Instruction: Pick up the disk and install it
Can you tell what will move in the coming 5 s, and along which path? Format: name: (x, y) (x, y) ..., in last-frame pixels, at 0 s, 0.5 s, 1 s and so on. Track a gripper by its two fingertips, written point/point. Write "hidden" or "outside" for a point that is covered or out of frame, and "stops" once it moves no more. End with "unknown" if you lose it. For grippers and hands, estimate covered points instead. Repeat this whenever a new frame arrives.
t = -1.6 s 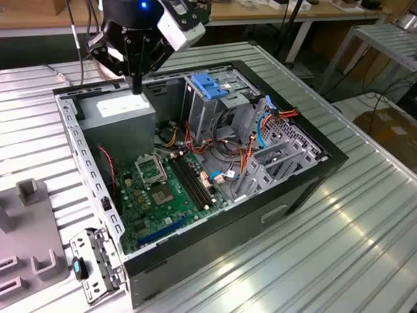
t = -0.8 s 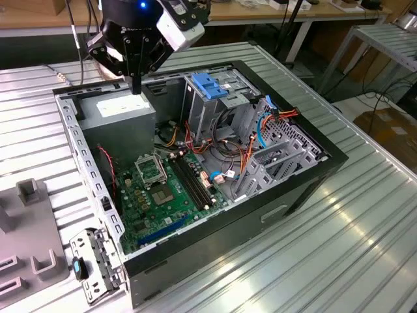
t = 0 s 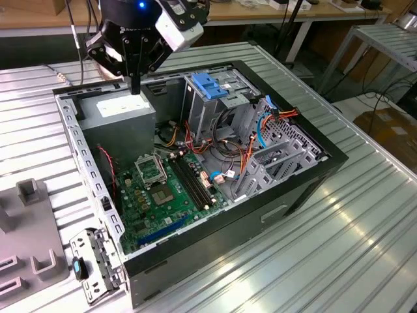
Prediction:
gripper: (137, 94)/(137, 94) (137, 94)/(137, 94) (136, 94)/(136, 94) (135, 94)/(135, 94) (134, 95)/(134, 95) (134, 95)/(133, 95) (132, 95)/(132, 95) (131, 95)/(130, 95) (129, 96)/(129, 96) (127, 96)/(127, 96) (125, 97)/(125, 97)

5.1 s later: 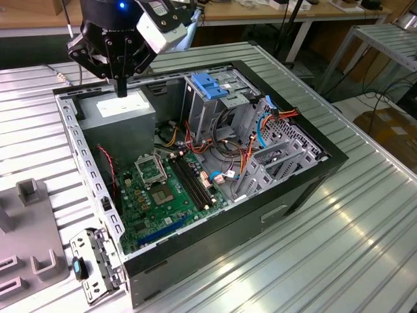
gripper: (125, 97)/(124, 97) (123, 97)/(123, 97) (122, 97)/(121, 97) (120, 98)/(120, 98) (119, 98)/(119, 98) (118, 98)/(118, 98) (117, 98)/(117, 98) (116, 98)/(116, 98) (115, 99)/(115, 99) stops

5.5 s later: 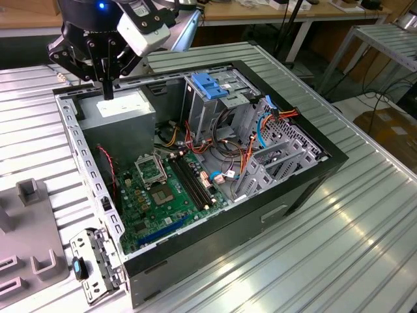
gripper: (111, 99)/(111, 100) (110, 100)/(110, 100) (109, 100)/(108, 100) (108, 100)/(107, 100) (107, 100)/(106, 101) (106, 101)/(105, 101) (104, 101)/(104, 101) (103, 101)/(103, 101) (102, 102)/(101, 102) stops

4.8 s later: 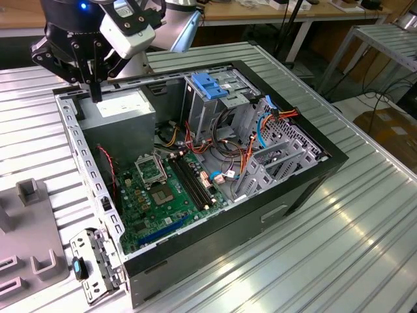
gripper: (100, 102)/(99, 102) (99, 102)/(98, 102) (97, 102)/(97, 102) (96, 103)/(96, 103) (95, 103)/(95, 103) (94, 103)/(94, 103) (93, 103)/(92, 103) (92, 104)/(91, 104) (91, 104)/(90, 104) stops

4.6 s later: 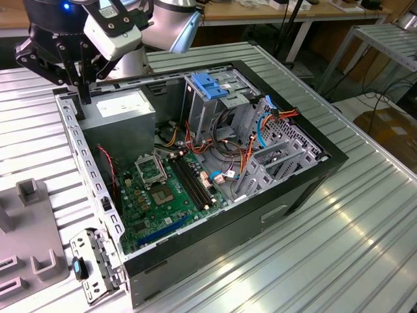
gripper: (89, 104)/(89, 104) (88, 104)/(88, 104) (86, 105)/(86, 105) (84, 105)/(84, 105) (83, 106)/(83, 106) (82, 106)/(81, 106) (81, 106)/(80, 106) (79, 106)/(79, 106) (78, 107)/(78, 107) stops

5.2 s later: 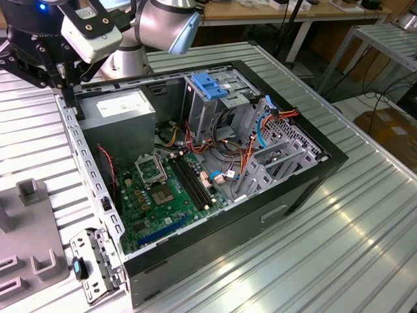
gripper: (74, 107)/(74, 107) (73, 108)/(73, 108) (72, 108)/(71, 108) (70, 108)/(70, 108) (68, 109)/(68, 109) (67, 109)/(66, 109) (65, 109)/(65, 109) (64, 110)/(63, 110) (62, 110)/(62, 110) (59, 111)/(59, 111) (56, 111)/(55, 111)

